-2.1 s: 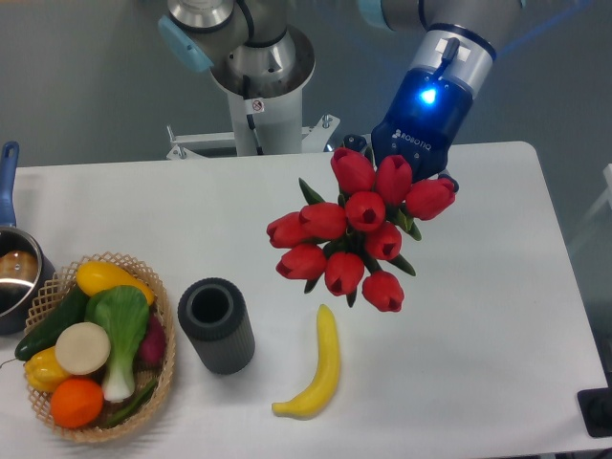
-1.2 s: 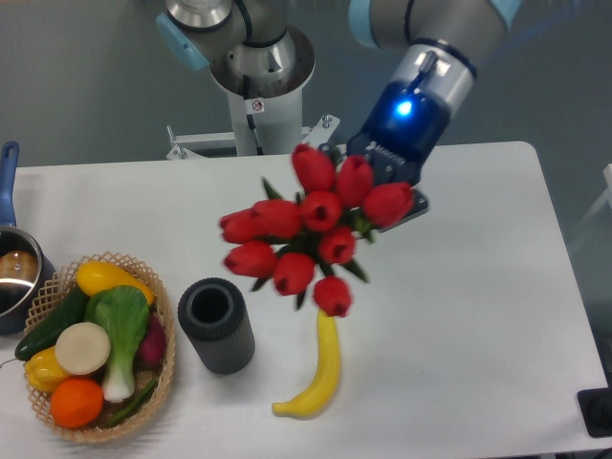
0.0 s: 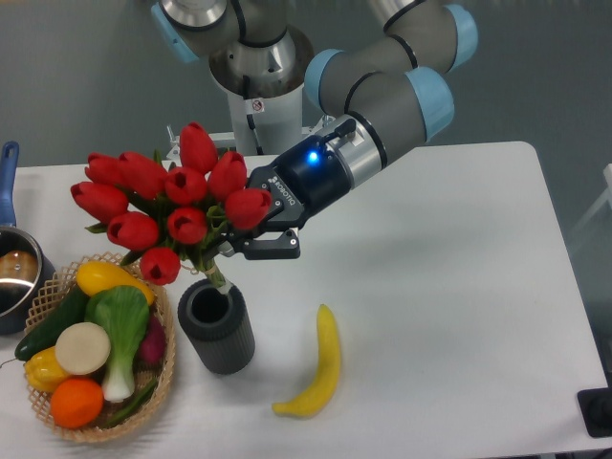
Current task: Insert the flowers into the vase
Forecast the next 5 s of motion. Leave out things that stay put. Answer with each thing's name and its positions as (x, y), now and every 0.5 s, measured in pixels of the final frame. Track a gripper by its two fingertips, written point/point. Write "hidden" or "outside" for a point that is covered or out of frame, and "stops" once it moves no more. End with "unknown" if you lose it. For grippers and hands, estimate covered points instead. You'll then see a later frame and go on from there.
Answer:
red tulip bouquet: (172, 208) (168, 216) (164, 225) (163, 237) (169, 250) (176, 261) (183, 265) (193, 267) (211, 265) (218, 262) (223, 257)
gripper: (195, 256)/(189, 247) (195, 263)/(190, 254) (187, 276)/(182, 267) (186, 278)/(181, 269) (189, 288)/(184, 280) (192, 294)/(187, 285) (199, 296)/(193, 286) (204, 305)/(198, 294) (211, 310)/(200, 292) (215, 312)/(200, 288) (221, 315)/(200, 282)

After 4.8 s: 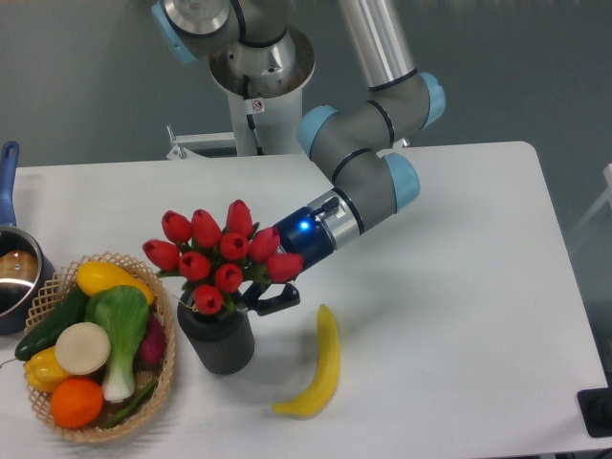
red tulip bouquet: (221, 261) (226, 258) (231, 260) (235, 262) (231, 258) (229, 257) (223, 261) (219, 263) (218, 266) (216, 290) (207, 296)
gripper: (219, 314)/(200, 285) (223, 317)/(199, 279) (225, 320)/(201, 282) (234, 327)/(209, 289) (234, 326)/(207, 285) (248, 328)/(215, 281) (235, 330)/(203, 282) (241, 336)/(208, 288) (243, 330)/(206, 284) (248, 331)/(206, 287) (250, 320)/(205, 279)

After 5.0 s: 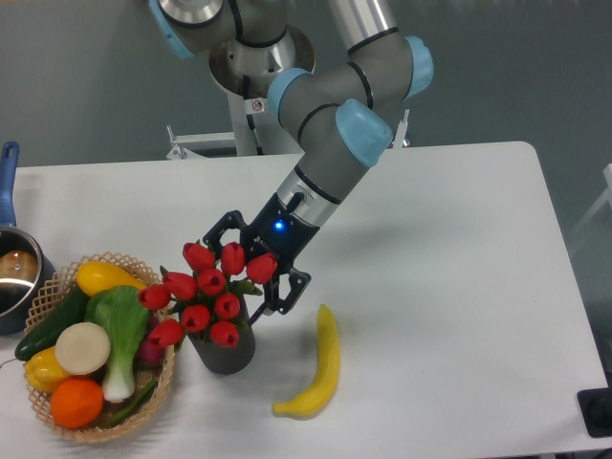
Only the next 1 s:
gripper: (250, 320)/(205, 279) (290, 288)/(240, 256) (359, 232)/(308, 214)

